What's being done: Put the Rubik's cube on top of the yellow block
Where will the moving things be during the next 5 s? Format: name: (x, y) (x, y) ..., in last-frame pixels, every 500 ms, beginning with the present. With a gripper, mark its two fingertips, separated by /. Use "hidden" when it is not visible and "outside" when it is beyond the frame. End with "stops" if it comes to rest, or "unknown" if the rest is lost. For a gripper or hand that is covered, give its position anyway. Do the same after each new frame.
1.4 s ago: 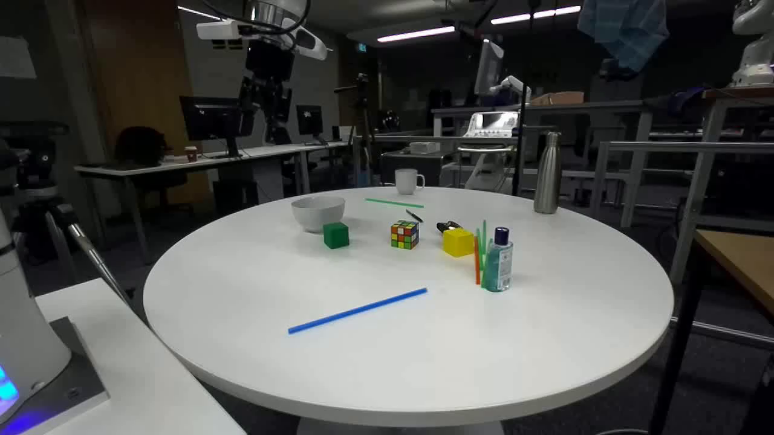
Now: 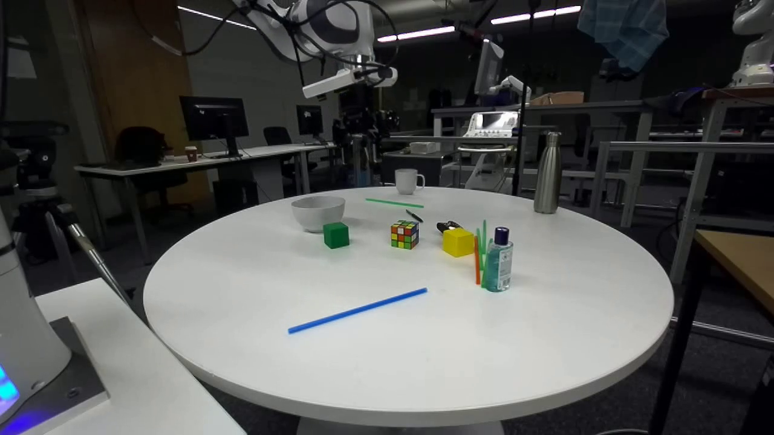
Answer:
Rubik's cube: (404, 234) (404, 234) (404, 234) (404, 234) (404, 234) (404, 234) (404, 234) (404, 234) (404, 233) (418, 222) (433, 203)
gripper: (377, 163)/(348, 165) (401, 180)/(371, 185) (416, 200)/(383, 204) (420, 215)/(386, 217) (415, 220)/(381, 220) (421, 218)/(388, 218) (420, 224)/(387, 224) (414, 235)/(391, 235) (413, 236)/(392, 235) (427, 224)/(406, 225) (444, 205)/(422, 207)

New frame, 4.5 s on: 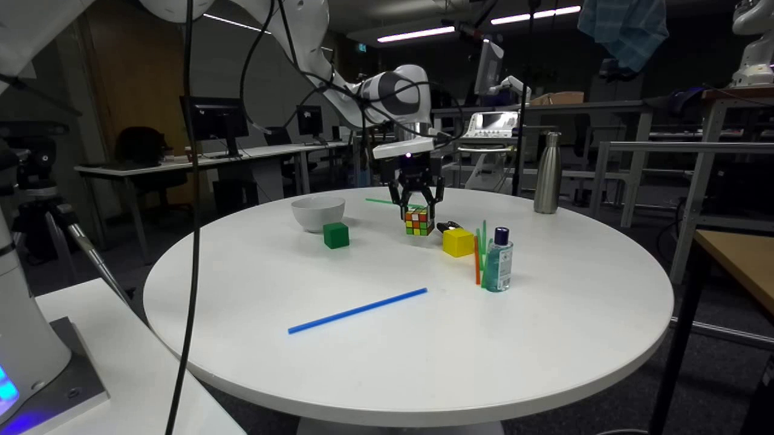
Rubik's cube: (418, 221) (433, 203) (439, 205) (445, 210) (452, 214) (455, 217) stops
gripper: (429, 223)/(408, 223) (445, 205)/(423, 207) (450, 205)/(428, 208) (460, 209)/(436, 211) (462, 213)/(439, 215) (465, 216)/(443, 218) (468, 221)/(445, 223) (476, 220)/(440, 223) (456, 220)/(422, 220) (428, 208)/(396, 208) (402, 196)/(370, 195)

